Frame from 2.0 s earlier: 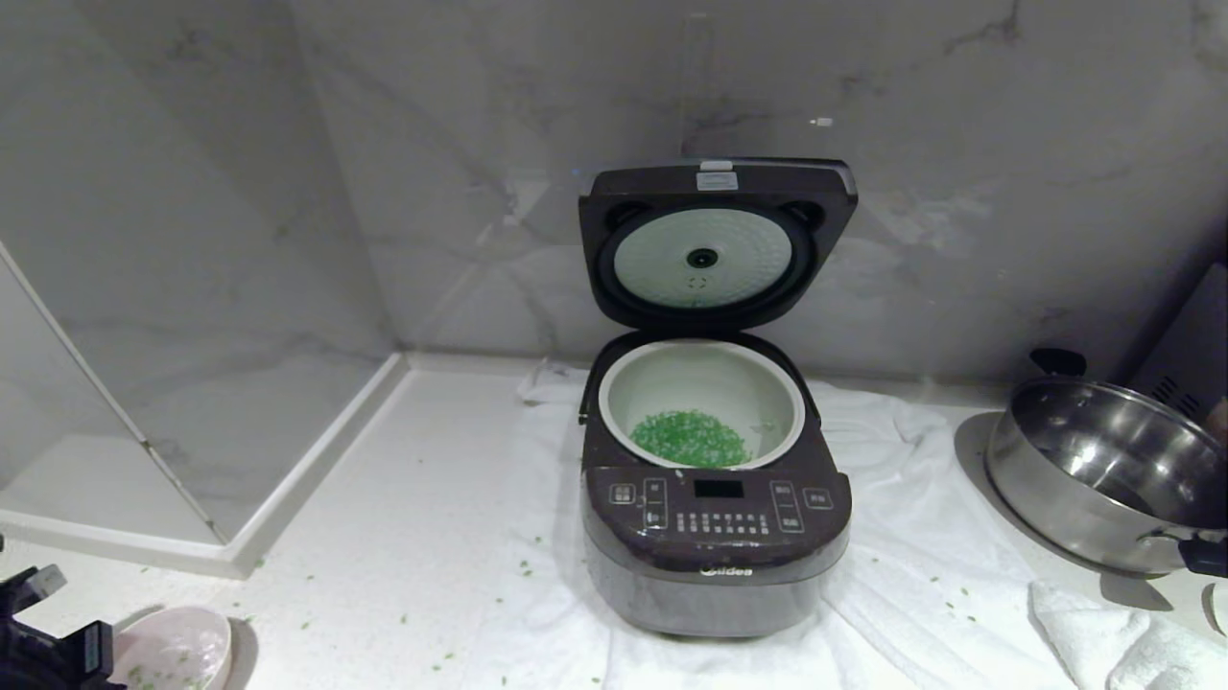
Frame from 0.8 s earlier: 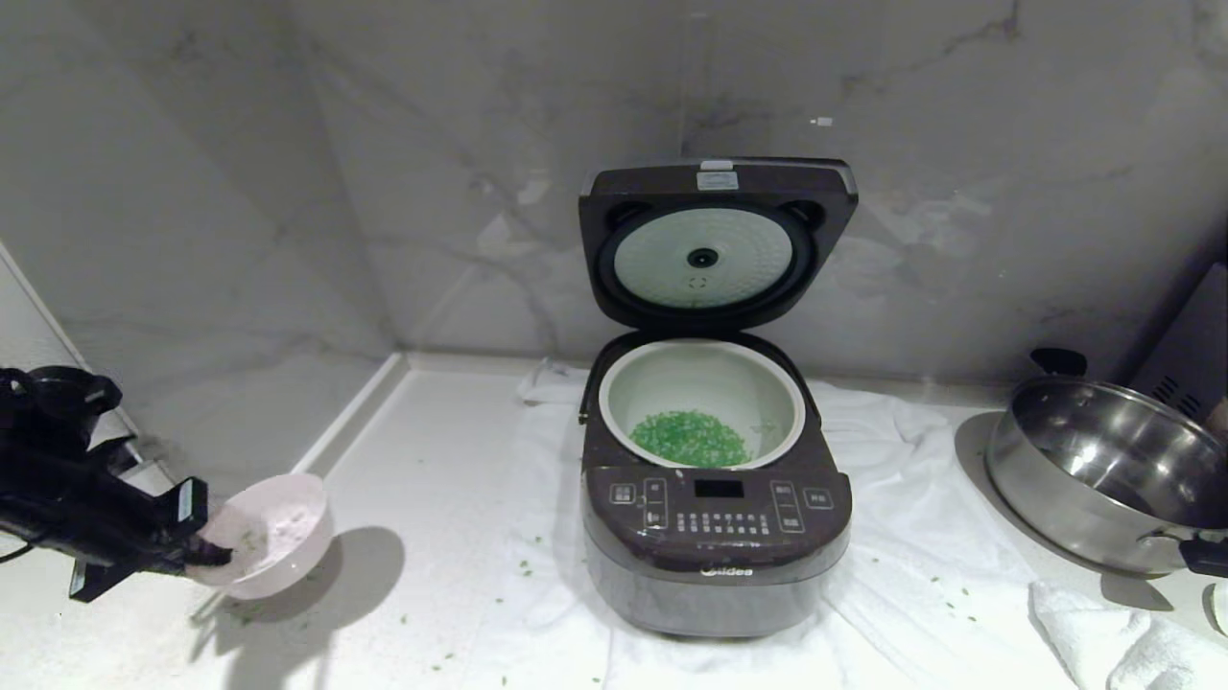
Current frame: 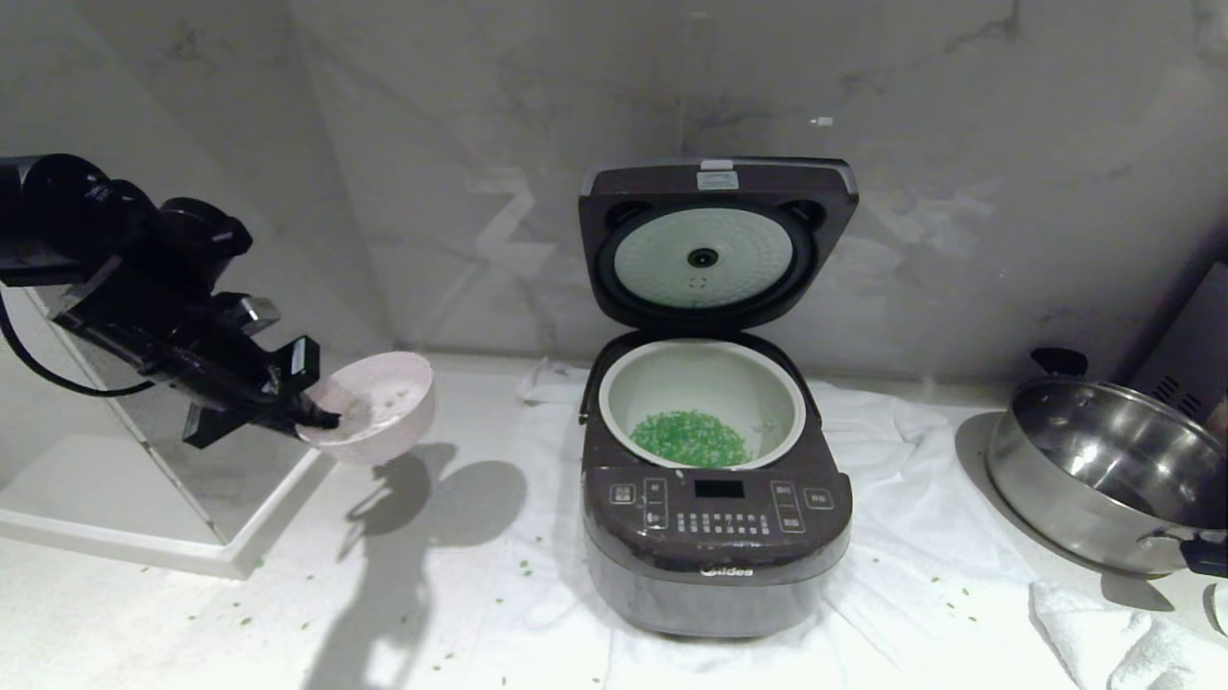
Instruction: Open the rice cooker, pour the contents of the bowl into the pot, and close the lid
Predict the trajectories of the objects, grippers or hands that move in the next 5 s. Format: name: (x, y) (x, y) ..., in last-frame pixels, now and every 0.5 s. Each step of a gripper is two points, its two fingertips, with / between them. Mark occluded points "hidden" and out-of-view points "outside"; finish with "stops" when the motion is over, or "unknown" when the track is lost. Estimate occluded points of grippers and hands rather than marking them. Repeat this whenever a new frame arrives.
pink bowl: (366, 408) (443, 387) (500, 376) (531, 387) (559, 397) (597, 398) (651, 409) (677, 411) (685, 413) (686, 401) (693, 376)
robot's left gripper: (329, 437)/(333, 434) (402, 405)/(405, 403) (470, 404)/(473, 402) (489, 406)/(492, 405) (525, 426)/(528, 424) (546, 409)/(549, 407) (611, 429)/(614, 428) (636, 439)/(639, 438) (640, 434)/(643, 434) (647, 436)/(650, 434) (670, 379)/(673, 378)

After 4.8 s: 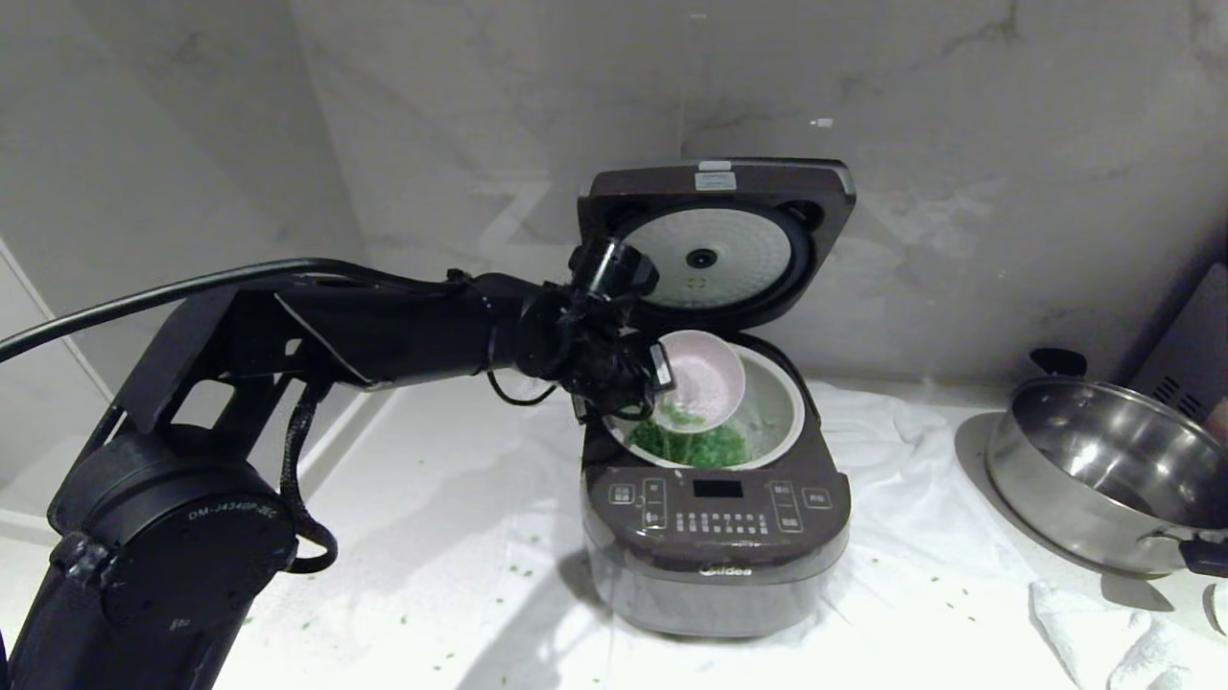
pink bowl: (691, 381) (697, 369) (710, 325) (731, 320) (739, 321) (741, 321) (683, 310) (501, 419) (355, 533) (358, 570) (381, 586)
robot's left gripper: (653, 397)/(656, 395) (666, 373)/(669, 373) (666, 318)/(669, 317) (681, 321)/(684, 321) (699, 320)/(702, 320) (688, 314)/(691, 314) (633, 296)/(637, 296) (450, 411)/(453, 411) (301, 547)/(305, 546) (324, 578)/(328, 577) (306, 593)/(352, 581)

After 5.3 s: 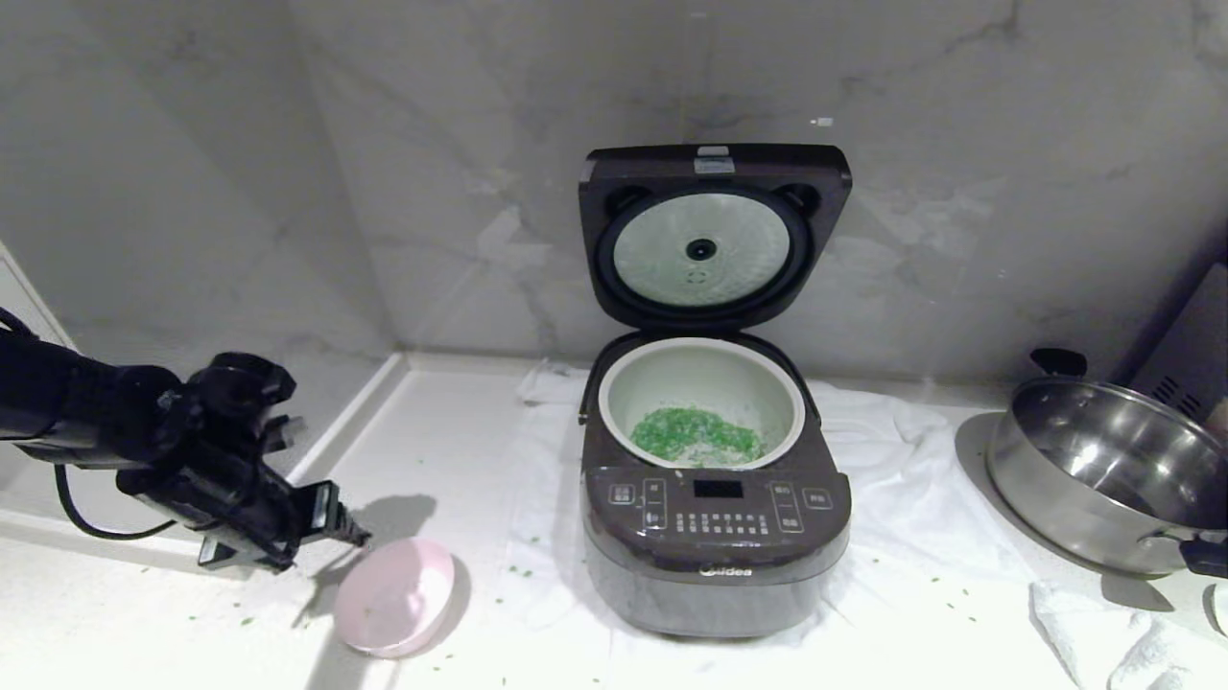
robot's left gripper: (293, 564)/(363, 543) (355, 459)/(444, 435) (437, 294)/(508, 261) (549, 163)/(552, 161) (603, 90)/(607, 88) (666, 167)/(669, 166) (674, 201)/(677, 200) (678, 189)/(681, 188) (581, 223)/(585, 222) (445, 275)/(448, 273) (408, 265)/(411, 263)
robot's right gripper: outside outside outside outside outside outside outside outside (936, 57)/(937, 57) (842, 94)/(844, 94) (803, 138)/(804, 139)

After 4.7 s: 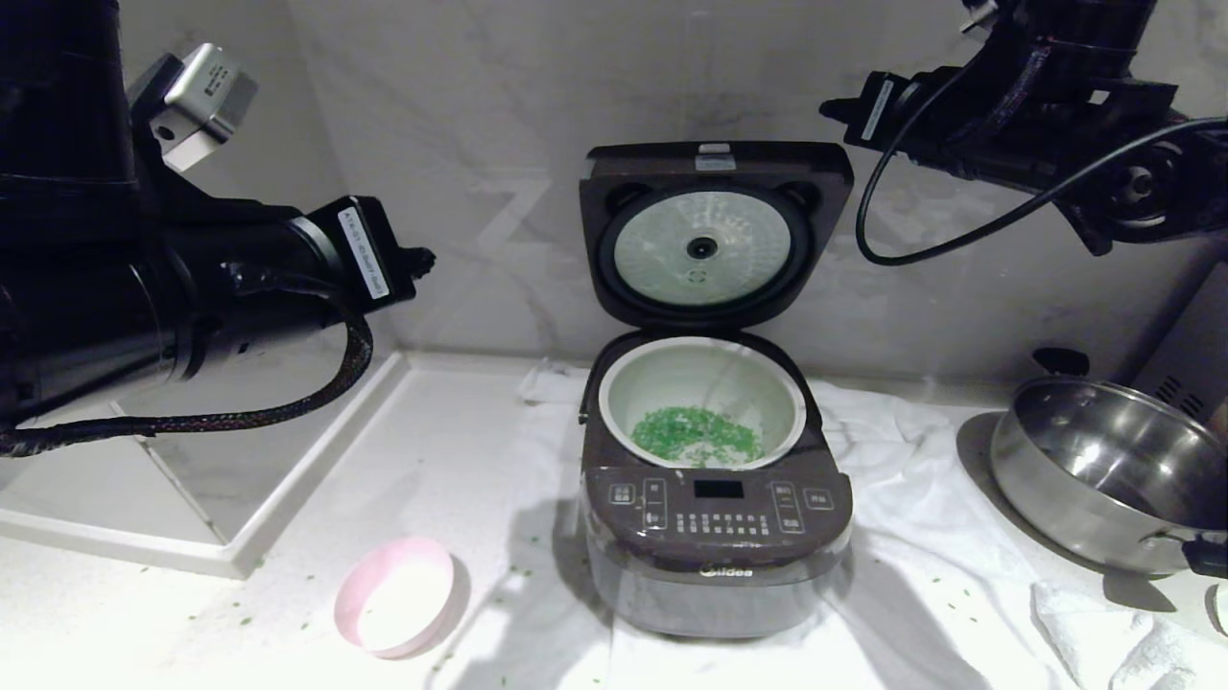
rice cooker lid: (712, 230) (712, 241) (716, 274) (721, 314) (721, 332) (719, 356) (716, 374) (714, 384) stops
robot's left gripper: (418, 262)/(421, 260) (409, 260)/(412, 258) (453, 163)/(457, 161) (602, 206)/(606, 205) (652, 294)/(655, 293) (637, 339)/(640, 338) (628, 371)/(631, 371) (629, 388)/(632, 388) (630, 417)/(633, 417) (631, 437)/(634, 437) (644, 386)/(647, 386)
robot's right gripper: (826, 114)/(827, 115) (805, 150)/(806, 151) (819, 218)/(821, 218) (829, 279)/(831, 280) (829, 296)/(830, 296) (827, 307)/(828, 307) (798, 349)/(799, 349) (777, 380)/(778, 380) (773, 412)/(774, 412) (770, 430)/(772, 430) (772, 401)/(773, 401)

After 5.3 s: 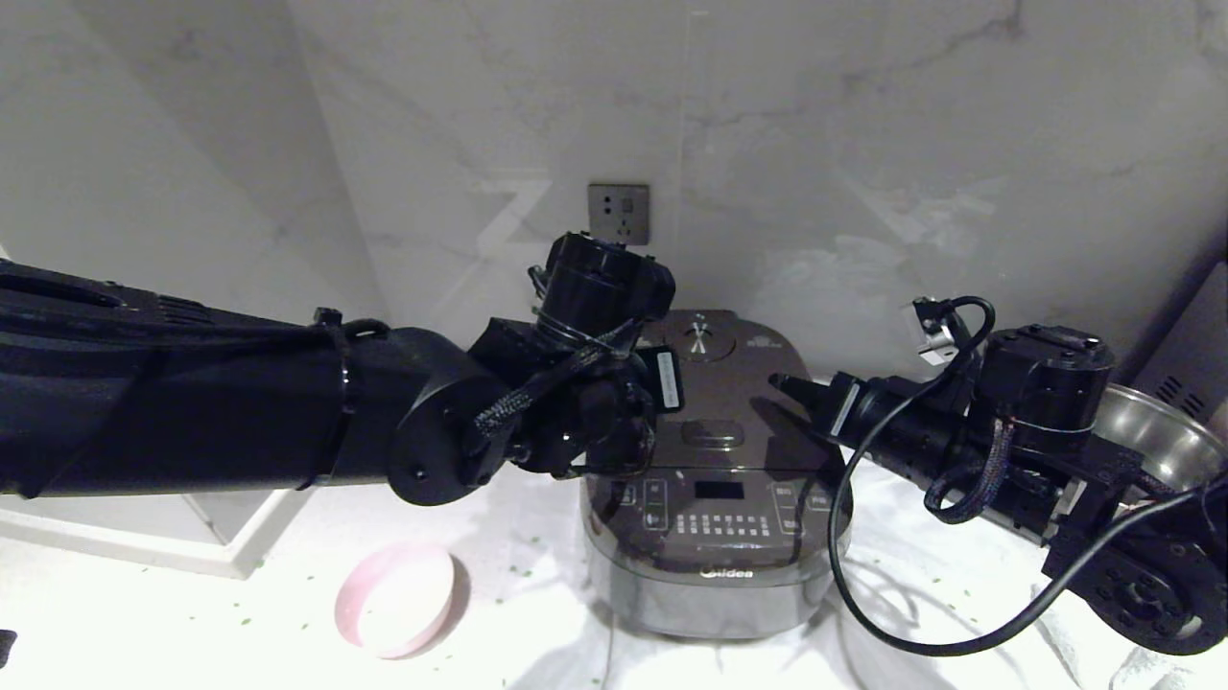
robot's left gripper: (640, 374)/(643, 374) (545, 382)/(549, 382) (210, 395)/(214, 395) outside outside outside outside stops
robot's right gripper: (777, 386)/(778, 386) (807, 401)/(808, 401) (856, 413)/(858, 413) (855, 412)/(857, 412) (825, 420)/(826, 420) (798, 446)/(799, 446) (789, 492)/(791, 492) (784, 504)/(785, 504) (779, 511)/(781, 511) (798, 499)/(800, 499) (830, 486)/(831, 486)

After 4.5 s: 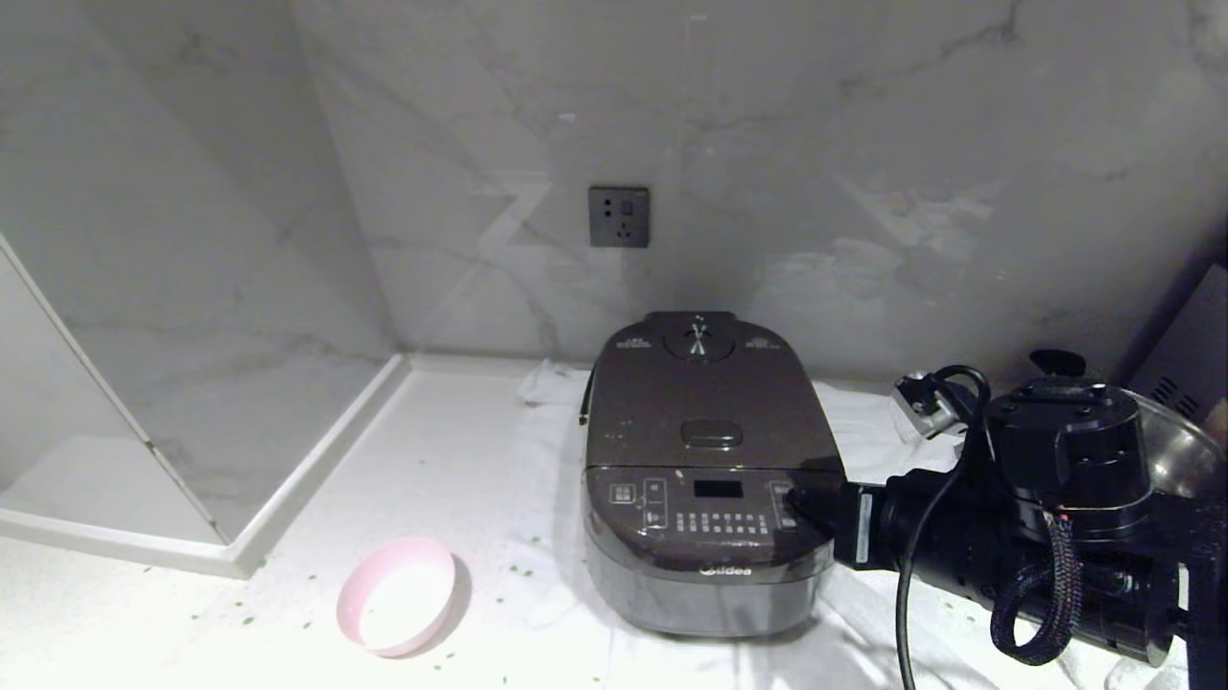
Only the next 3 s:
robot's right gripper: (796, 500)/(797, 500) (825, 488)/(826, 488) (1013, 436)/(1015, 436) outside outside outside outside

